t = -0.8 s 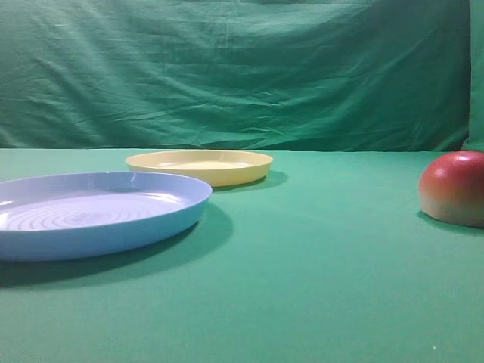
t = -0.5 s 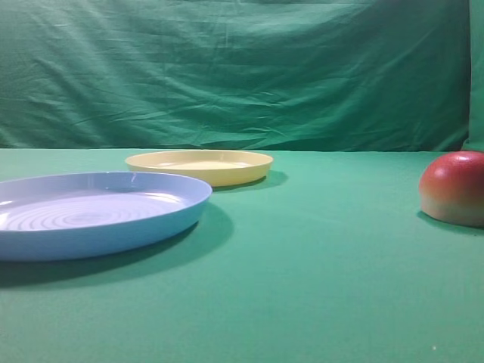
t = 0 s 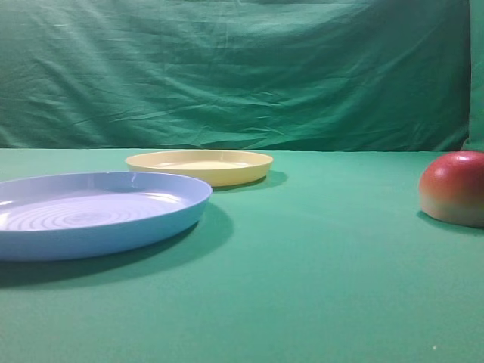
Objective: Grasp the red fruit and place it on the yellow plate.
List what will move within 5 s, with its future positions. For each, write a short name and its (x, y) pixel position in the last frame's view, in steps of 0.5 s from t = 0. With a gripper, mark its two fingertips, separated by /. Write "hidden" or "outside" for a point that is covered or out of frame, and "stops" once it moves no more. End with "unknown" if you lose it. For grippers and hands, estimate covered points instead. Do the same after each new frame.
red fruit: (462, 189) (462, 189) (462, 189) (462, 189) (462, 189) (462, 189) (462, 189) (462, 189) (463, 189) (394, 119) (274, 89)
black robot gripper: outside outside outside outside outside outside outside outside (417, 214)/(482, 205) (366, 141)/(416, 131) (257, 105)/(296, 97)

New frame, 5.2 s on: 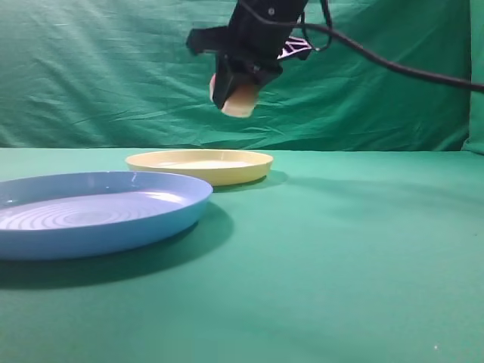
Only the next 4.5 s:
red fruit: (234, 93) (203, 142) (197, 152) stops
black robot gripper: (219, 107)/(253, 100) (195, 124)/(249, 112) outside outside outside outside outside outside outside outside

